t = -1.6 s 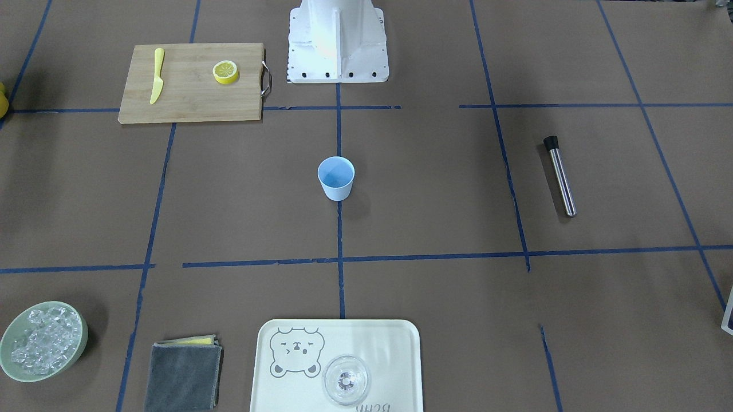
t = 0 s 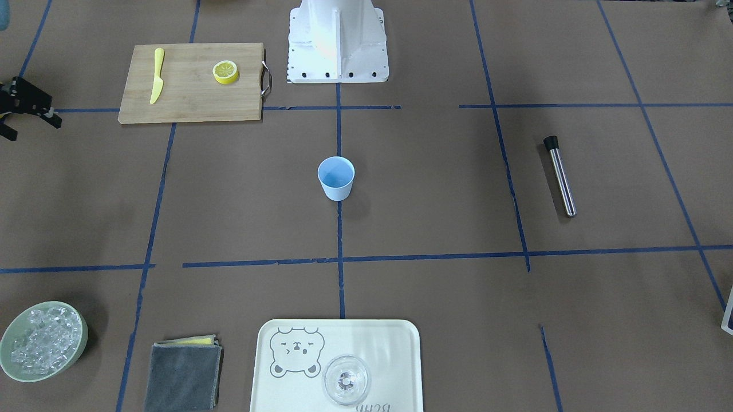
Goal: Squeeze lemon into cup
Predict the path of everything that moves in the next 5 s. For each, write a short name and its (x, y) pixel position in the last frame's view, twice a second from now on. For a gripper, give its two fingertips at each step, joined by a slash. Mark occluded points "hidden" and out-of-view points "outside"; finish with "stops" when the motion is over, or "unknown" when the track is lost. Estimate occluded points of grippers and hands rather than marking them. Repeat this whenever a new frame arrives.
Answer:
robot's right gripper: (58, 124)/(17, 136) (172, 92)/(134, 99) (219, 68)/(183, 71) (235, 63)/(200, 65) (243, 70)/(209, 71) (239, 73)/(209, 74) (238, 74)/(210, 74) (237, 74)/(213, 74) (234, 73)/(216, 73) (228, 70)/(212, 70) (243, 70)/(228, 70)

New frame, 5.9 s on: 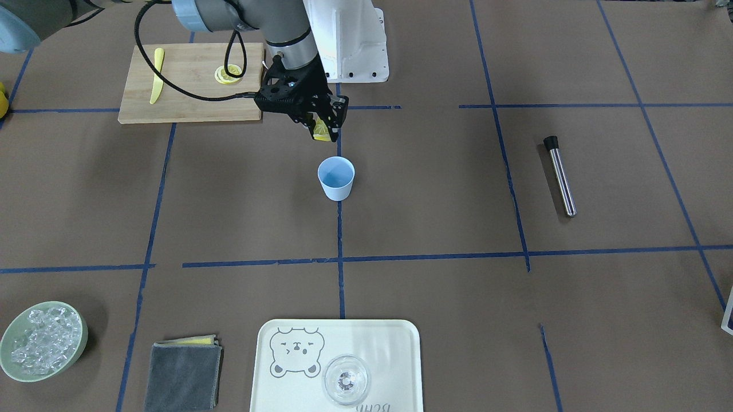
lemon slice: (322, 130) (326, 148) (331, 165) (333, 172) (335, 176) stops
steel muddler with black tip: (560, 176) (560, 176) (560, 176) (560, 176) (560, 176) (560, 176) (560, 176) (560, 176) (557, 175) (546, 171) (533, 167)
robot's left gripper: outside outside outside outside outside/(693, 143) (645, 180)/(607, 176) (597, 185)/(565, 184) (584, 188)/(554, 188) (574, 188)/(550, 187) (560, 188)/(549, 187) (538, 181)/(526, 178)
robot's right gripper: (332, 139)/(315, 137) (344, 168)/(327, 165) (344, 176)/(323, 171) (349, 175)/(319, 168) (324, 166)/(286, 159) (239, 165)/(201, 158) (224, 162)/(185, 156) stops

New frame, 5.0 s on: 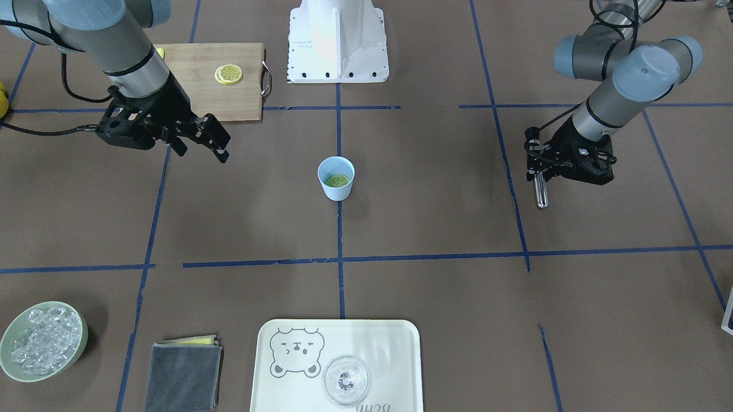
steel muddler with black tip: (537, 168) (489, 156) (441, 144) (394, 139) (348, 137) (345, 148) (342, 158) (340, 156) stops
robot's left gripper: (541, 181)/(530, 179) (498, 178)/(485, 173) (448, 161)/(433, 154) (397, 148)/(382, 141) (353, 150)/(338, 142) (340, 167)/(325, 158) (348, 168)/(333, 162) (346, 166)/(332, 161) (345, 165)/(331, 161) (341, 158)/(327, 154) (335, 163)/(321, 160)
robot's right gripper: (224, 159)/(186, 153) (222, 158)/(183, 152) (215, 160)/(177, 154) (208, 162)/(170, 154) (188, 159)/(151, 150) (154, 160)/(114, 153) (146, 159)/(106, 152) stops

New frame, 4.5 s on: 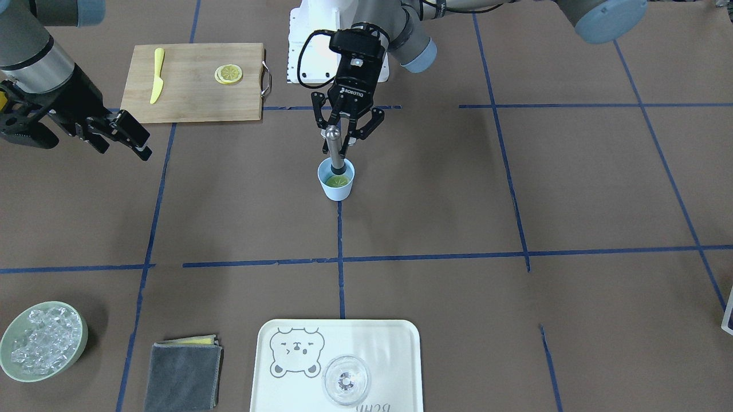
steel muddler with black tip: (336, 151) (336, 156) (336, 161) (332, 157) (323, 143) (315, 130) (312, 124) (329, 122) (419, 131) (510, 141) (573, 151)
robot's left gripper: (340, 158)/(326, 154) (335, 164)/(321, 160) (340, 172)/(327, 168) (340, 171)/(327, 168) (341, 171)/(328, 167) (321, 142)/(307, 137) (306, 116)/(291, 110) (315, 133)/(301, 125) (381, 167)/(367, 160) (502, 166)/(488, 160) (589, 164)/(575, 161)
robot's right gripper: (148, 157)/(108, 150) (148, 156)/(108, 150) (148, 156)/(108, 150) (148, 156)/(109, 150) (149, 156)/(109, 149) (148, 154)/(108, 148) (146, 153)/(107, 146) (146, 152)/(106, 145) (145, 151)/(106, 145) (136, 152)/(96, 146) (76, 153)/(33, 151)

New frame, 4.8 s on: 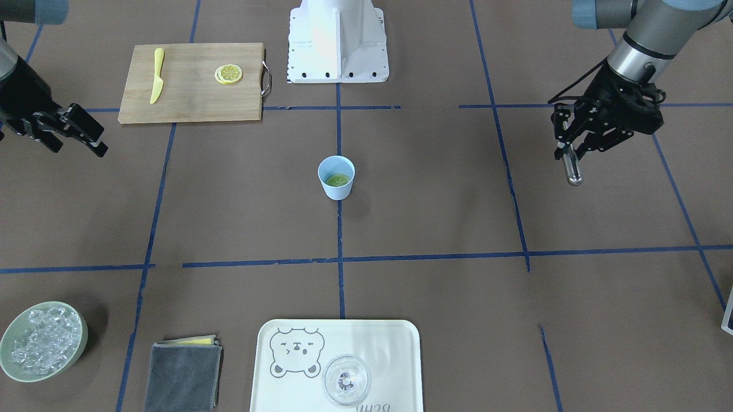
steel muddler with black tip: (567, 147) (584, 158) (600, 169) (584, 173) (576, 175) (573, 174) (570, 175) stops
robot's left gripper: (568, 162)/(554, 158) (605, 170)/(593, 170) (606, 181)/(594, 182) (589, 187)/(577, 188) (579, 186)/(568, 186) (578, 185)/(567, 186) (573, 186)/(562, 186) (573, 186)/(560, 186) (586, 183)/(550, 183) (619, 168)/(578, 162) (719, 147)/(676, 137)
robot's right gripper: (106, 153)/(64, 149) (32, 153)/outside (14, 151)/outside (14, 151)/outside (14, 150)/outside (14, 150)/outside (14, 150)/outside (13, 149)/outside (12, 147)/outside outside outside

